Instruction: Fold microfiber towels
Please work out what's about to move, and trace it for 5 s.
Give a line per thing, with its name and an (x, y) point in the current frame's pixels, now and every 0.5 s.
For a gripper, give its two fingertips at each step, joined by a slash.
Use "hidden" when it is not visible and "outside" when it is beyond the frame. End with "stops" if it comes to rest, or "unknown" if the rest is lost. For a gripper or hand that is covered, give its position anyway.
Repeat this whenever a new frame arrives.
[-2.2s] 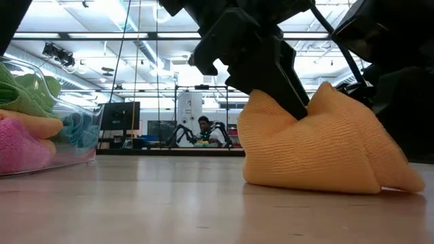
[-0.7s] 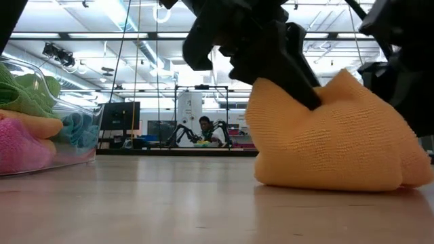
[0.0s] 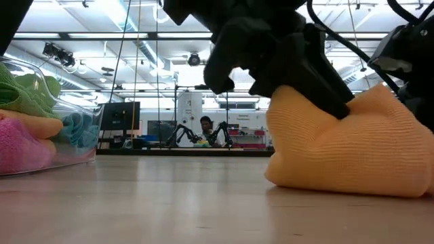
orange microfiber towel: (353, 146) (370, 152) (372, 150) (372, 150) (371, 152) (369, 160) (370, 161) (368, 161) (366, 164) (363, 164) (360, 165)
robot's left gripper: (352, 100)/(345, 110) (370, 107)/(368, 124) (352, 125)/(351, 138) (346, 151)/(345, 165) (346, 151)/(345, 164) (339, 151)/(338, 164) (314, 112)/(308, 121) (317, 89)/(308, 85) (355, 134)/(360, 132) (346, 151)/(350, 151) (342, 160)/(346, 163)
robot's right gripper: (363, 170)/(352, 163) (370, 175)/(356, 168) (376, 179)/(360, 171) (408, 134)/(385, 136) (393, 63)/(364, 78) (382, 136)/(356, 134) (387, 151)/(364, 148) (378, 148)/(358, 144) (375, 147)/(356, 144) (374, 127)/(354, 128) (375, 104)/(352, 109)

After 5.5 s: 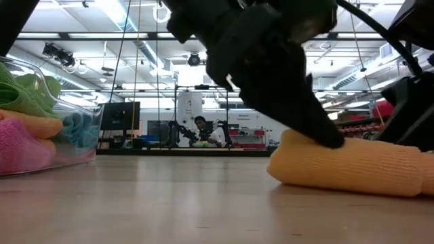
robot's left gripper: (342, 142)/(344, 143) (330, 130)/(324, 137) (312, 164)/(306, 175) (309, 166)/(305, 176) (308, 166)/(304, 175) (308, 165)/(304, 175) (306, 167)/(303, 175) stops
robot's right gripper: (399, 149)/(374, 149) (401, 154)/(376, 155) (374, 103)/(353, 110) (381, 188)/(360, 180) (354, 107)/(337, 112) (393, 157)/(367, 155) (344, 110)/(330, 117) outside (353, 107)/(336, 113) outside/(427, 170) (368, 84)/(353, 98)

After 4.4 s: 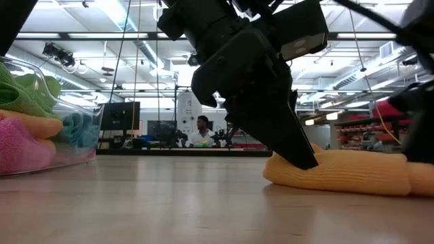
orange microfiber towel: (357, 172) (357, 165) (354, 167) (353, 167) (354, 166) (355, 164) (360, 159) (352, 130) (329, 57) (317, 40) (313, 32)
robot's left gripper: (306, 166)/(305, 173) (305, 167)/(303, 175) (301, 171)/(298, 179) (300, 173)/(297, 180) (298, 169)/(295, 177) (251, 157)/(238, 166) (232, 172)/(217, 182) (252, 87)/(244, 96) (268, 34)/(256, 75) (282, 12)/(271, 54) (278, 29)/(276, 40)
robot's right gripper: outside/(405, 172) (395, 76)/(369, 91) (332, 119)/(328, 133) (345, 164)/(340, 178) (356, 182)/(353, 188) (352, 183)/(351, 185) (362, 165)/(360, 166) (354, 125)/(352, 129) (325, 55)/(324, 61) (317, 39)/(315, 47) (314, 38)/(312, 48)

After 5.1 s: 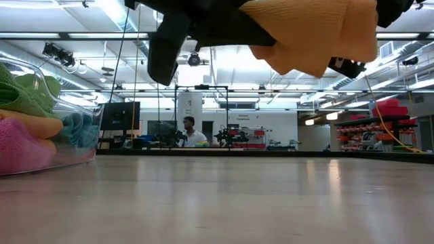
orange microfiber towel: (313, 30) (222, 48) (121, 59) (30, 40) (32, 19) (30, 42) (22, 74) (15, 83) (15, 76) stops
robot's left gripper: (277, 29)/(276, 35) (216, 44)/(214, 48) (112, 56)/(110, 57) outside outside outside outside outside outside outside (47, 33)/(35, 18)
robot's right gripper: (313, 35)/(309, 50) (326, 21)/(319, 47) (322, 35)/(317, 54) (323, 35)/(318, 54) (338, 22)/(328, 43) (343, 16)/(332, 38) (340, 17)/(331, 39) (337, 14)/(329, 37) (336, 11)/(328, 35) (335, 13)/(328, 37) (336, 24)/(327, 40)

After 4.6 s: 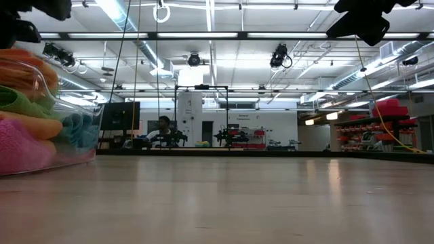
robot's left gripper: outside (62, 32)/(52, 18) (149, 8)/(144, 3) (178, 25)/(178, 25) (166, 40)/(166, 40) (126, 23)/(125, 23) (111, 38)/(111, 38) (113, 43)/(109, 37) stops
robot's right gripper: (335, 13)/(328, 37) (336, 32)/(328, 45) (338, 41)/(334, 46) (342, 27)/(339, 31) (336, 30)/(334, 33) (344, 31)/(342, 33) (340, 36)/(339, 39) stops

